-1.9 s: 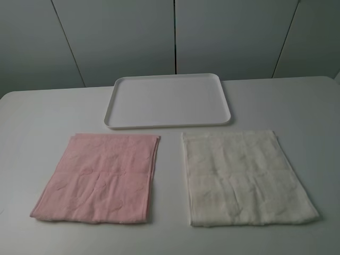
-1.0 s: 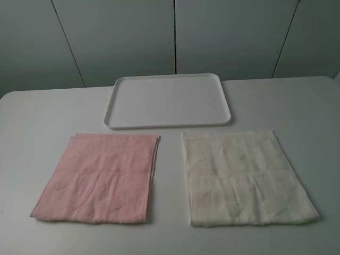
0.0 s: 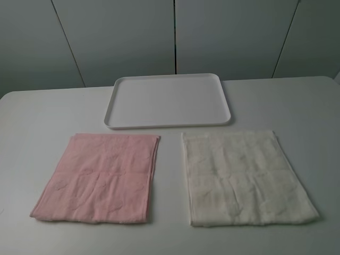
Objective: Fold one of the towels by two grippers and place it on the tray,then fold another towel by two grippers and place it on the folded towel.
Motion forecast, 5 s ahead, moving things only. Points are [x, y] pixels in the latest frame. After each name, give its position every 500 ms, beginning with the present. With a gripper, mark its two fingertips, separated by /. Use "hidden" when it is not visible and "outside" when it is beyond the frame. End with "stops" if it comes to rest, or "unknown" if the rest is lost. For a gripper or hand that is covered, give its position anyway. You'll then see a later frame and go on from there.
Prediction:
left gripper: outside outside outside [49, 75]/[47, 86] [84, 114]/[88, 117] [128, 162]/[139, 157] [163, 203]/[182, 193] [174, 223]/[197, 218] [182, 237]/[208, 236] [186, 240]/[211, 239] [189, 241]/[213, 243]
right gripper: outside outside outside [281, 100]/[287, 110] [289, 126]/[300, 134] [298, 160]/[315, 163] [307, 189]/[328, 190] [316, 208]/[335, 207] [321, 220]/[339, 219] [320, 221]/[339, 222] [321, 225]/[339, 226]

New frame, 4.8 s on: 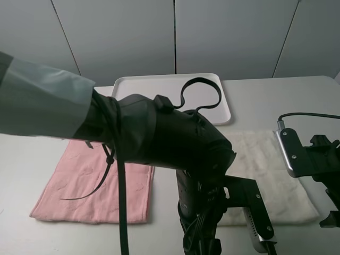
left gripper: [189, 242]/[214, 244] [190, 239]/[213, 242] [190, 236]/[212, 241] [190, 236]/[212, 241] [190, 236]/[212, 241] [190, 236]/[212, 241] [190, 236]/[212, 241] [189, 235]/[211, 239] [190, 229]/[207, 231] [194, 217]/[200, 218] [194, 203]/[198, 204]
right gripper: [320, 224]/[339, 225] [323, 229]/[339, 229] [328, 236]/[339, 233] [331, 245]/[338, 235] [325, 241]/[334, 229] [319, 236]/[330, 223] [311, 225]/[320, 216] [304, 214]/[308, 211] [303, 212]/[307, 211] [302, 207]/[306, 208] [303, 197]/[305, 201]

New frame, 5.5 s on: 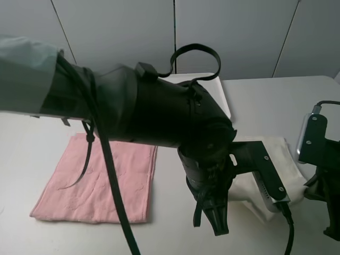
cream towel: [246, 176] [246, 171] [245, 163] [243, 157] [241, 151] stops
left gripper: [193, 189]/[198, 190] [192, 175]/[197, 176] [189, 158]/[194, 160] [187, 146]/[192, 148] [186, 136]/[190, 138] [179, 137]/[193, 137] [162, 129]/[190, 135] [160, 129]/[191, 137] [163, 134]/[193, 142] [162, 138]/[192, 145] [161, 141]/[190, 149]
right gripper: [304, 185]/[305, 193] [305, 179]/[305, 185] [300, 160]/[302, 164] [293, 148]/[295, 152] [283, 139]/[285, 142] [271, 129]/[281, 140] [266, 126]/[284, 133] [273, 132]/[307, 133] [275, 139]/[317, 139] [273, 145]/[314, 145] [271, 149]/[311, 149]

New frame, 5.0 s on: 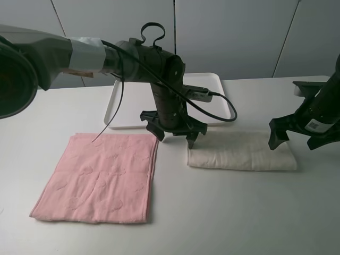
right gripper: [271, 149]/[311, 149] [272, 150]/[311, 150] [272, 151]/[312, 151] [273, 153]/[312, 153] [273, 149]/[310, 149] [274, 150]/[309, 151] [273, 153]/[307, 156] [269, 157]/[300, 157] [273, 157]/[285, 153] [274, 157]/[283, 153] [272, 148]/[281, 144]

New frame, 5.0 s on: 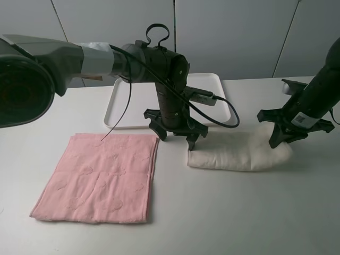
cream towel: [240, 149] [230, 148] [219, 147] [213, 147] [211, 147] stops
left gripper: [163, 141]/[191, 150] [163, 141]/[191, 150] [163, 140]/[191, 150] [163, 140]/[191, 150] [163, 137]/[191, 148] [164, 130]/[191, 141] [163, 111]/[190, 123] [162, 104]/[189, 116] [161, 104]/[187, 115] [163, 104]/[189, 114] [166, 101]/[192, 110]
right gripper: [272, 148]/[281, 143] [249, 141]/[257, 139] [226, 134]/[233, 136] [211, 132]/[216, 135] [207, 133]/[212, 137] [207, 133]/[212, 137] [202, 128]/[209, 134] [196, 122]/[207, 134] [216, 122]/[229, 135] [230, 129]/[244, 140] [220, 138]/[236, 148]

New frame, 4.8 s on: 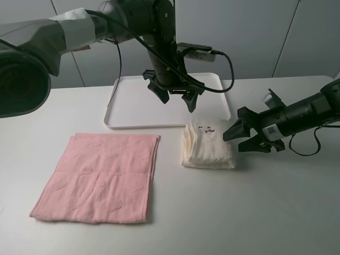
cream towel: [209, 145] [209, 145] [208, 145] [208, 145] [205, 147] [205, 146] [205, 113] [198, 72] [154, 60] [150, 63] [159, 90]
left gripper: [165, 104]/[191, 113] [166, 98]/[193, 107] [164, 97]/[191, 106] [158, 102]/[184, 114] [157, 100]/[183, 111] [158, 88]/[183, 101] [123, 96]/[144, 106] [75, 122]/[100, 132] [64, 133]/[87, 145] [65, 132]/[89, 143] [66, 131]/[90, 142]
right gripper: [223, 138]/[239, 149] [216, 138]/[233, 147] [216, 139]/[233, 148] [216, 141]/[231, 148] [215, 147]/[222, 149] [214, 145]/[221, 147] [213, 105]/[220, 107] [206, 63]/[213, 64] [163, 50]/[169, 54] [159, 56]/[165, 60] [167, 84]/[172, 87]

